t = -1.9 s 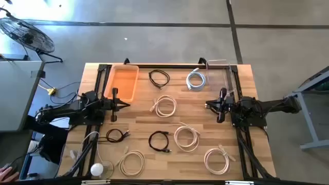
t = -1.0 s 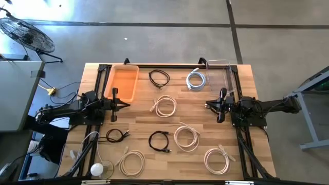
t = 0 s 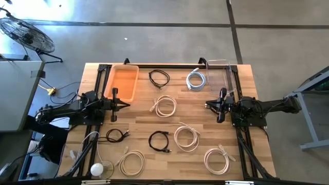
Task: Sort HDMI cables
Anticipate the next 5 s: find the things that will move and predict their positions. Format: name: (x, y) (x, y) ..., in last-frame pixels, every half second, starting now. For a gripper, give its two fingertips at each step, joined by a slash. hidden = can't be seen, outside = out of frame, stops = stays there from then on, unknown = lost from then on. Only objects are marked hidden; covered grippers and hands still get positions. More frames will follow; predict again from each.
robot's right gripper: (206, 102)/(206, 102) (206, 102)/(206, 102) (206, 102)/(206, 102) (206, 102)/(206, 102) (206, 102)/(206, 102) (206, 102)/(206, 102) (206, 104)/(206, 104) (202, 102)/(202, 102) (182, 108)/(182, 106) (192, 118)/(193, 113) (189, 130)/(190, 123)

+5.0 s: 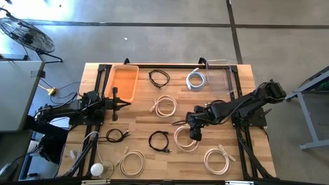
white coiled cable: (187, 138) (187, 138) (185, 139) (184, 140) (171, 132) (167, 120) (165, 116) (166, 118) (167, 121) stops
robot's left gripper: (131, 105)/(131, 105) (131, 105)/(131, 105) (131, 105)/(131, 105) (131, 105)/(131, 105) (130, 106)/(130, 108) (132, 104)/(131, 110) (142, 108)/(140, 114) (156, 119)/(153, 125) (158, 118)/(155, 124) (158, 118)/(155, 124) (157, 120)/(154, 127)
robot's right gripper: (189, 130)/(190, 123) (190, 133)/(192, 127) (187, 134)/(188, 130) (183, 130)/(183, 129) (174, 123)/(174, 122) (172, 111)/(172, 110) (169, 108)/(169, 107) (169, 111)/(169, 110) (172, 114)/(172, 113) stops

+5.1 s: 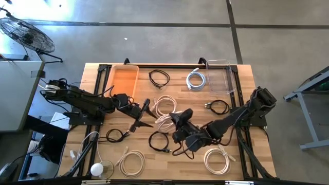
white coiled cable: (167, 122) (165, 119) (164, 119) (164, 118) (160, 101) (126, 78) (121, 73) (122, 78) (122, 84) (122, 88) (122, 89)
robot's left gripper: (158, 119)/(154, 127) (161, 120)/(156, 129) (160, 128)/(159, 129) (161, 127)/(160, 128) (155, 110)/(155, 112) (130, 88)/(130, 89) (121, 83)/(121, 84) (122, 88)/(122, 89) (123, 90)/(122, 93) (122, 87)/(121, 95) (121, 103)/(121, 111)
robot's right gripper: (170, 115)/(170, 114) (168, 112)/(168, 111) (167, 112)/(167, 111) (167, 115)/(169, 109) (177, 123)/(181, 116) (179, 125)/(185, 118) stops

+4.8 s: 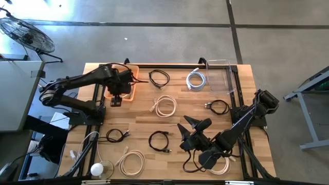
black coiled cable: (117, 136) (117, 136) (117, 136) (117, 136) (117, 136) (118, 135) (126, 129) (139, 119) (141, 113) (143, 110) (143, 110)
robot's left gripper: (121, 94)/(120, 101) (116, 116)/(116, 124) (116, 126)/(116, 135) (116, 125)/(116, 134) (117, 125)/(117, 133) (117, 126)/(117, 126) (119, 122)/(119, 122) (139, 109)/(139, 109) (141, 102)/(141, 102) stops
robot's right gripper: (179, 124)/(184, 116) (178, 124)/(184, 117) (176, 128)/(181, 120) (176, 130)/(180, 121) (176, 130)/(181, 121) (176, 130)/(181, 121) (175, 130)/(180, 121) (168, 137)/(172, 126) (156, 137)/(158, 125) (153, 127)/(156, 116) (150, 126)/(152, 114)

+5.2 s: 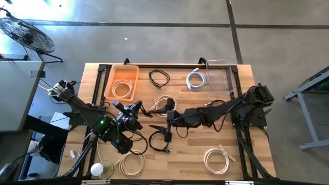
black coiled cable: (143, 110) (145, 112) (146, 113) (147, 115) (150, 108) (175, 95) (213, 77) (221, 76) (220, 78) hidden hidden
robot's left gripper: (141, 101)/(141, 101) (141, 101)/(141, 101) (141, 101)/(142, 102) (146, 108)/(147, 109) (145, 126)/(145, 128) (137, 133)/(136, 135) stops
robot's right gripper: (150, 125)/(151, 113) (148, 122)/(149, 111) (148, 117)/(149, 115) (150, 115)/(150, 115) (155, 111)/(155, 110) (181, 97)/(182, 97) (216, 78)/(217, 77) (222, 79)/(223, 79) (218, 85)/(219, 85) (220, 86)/(221, 86) (216, 84)/(221, 82)

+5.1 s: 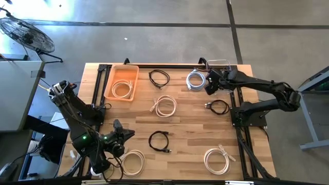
robot's left gripper: (135, 132)/(135, 134) (134, 134)/(134, 136) (135, 134)/(134, 136) (139, 125)/(139, 127) (144, 117)/(144, 119) (146, 114)/(146, 116) (147, 113)/(147, 115) (152, 123)/(151, 125) stops
robot's right gripper: (214, 85)/(220, 82) (197, 92)/(201, 87) (200, 122)/(203, 116) (202, 129)/(205, 123) (202, 130)/(205, 123) (200, 129)/(203, 122) (200, 128)/(202, 122) stops

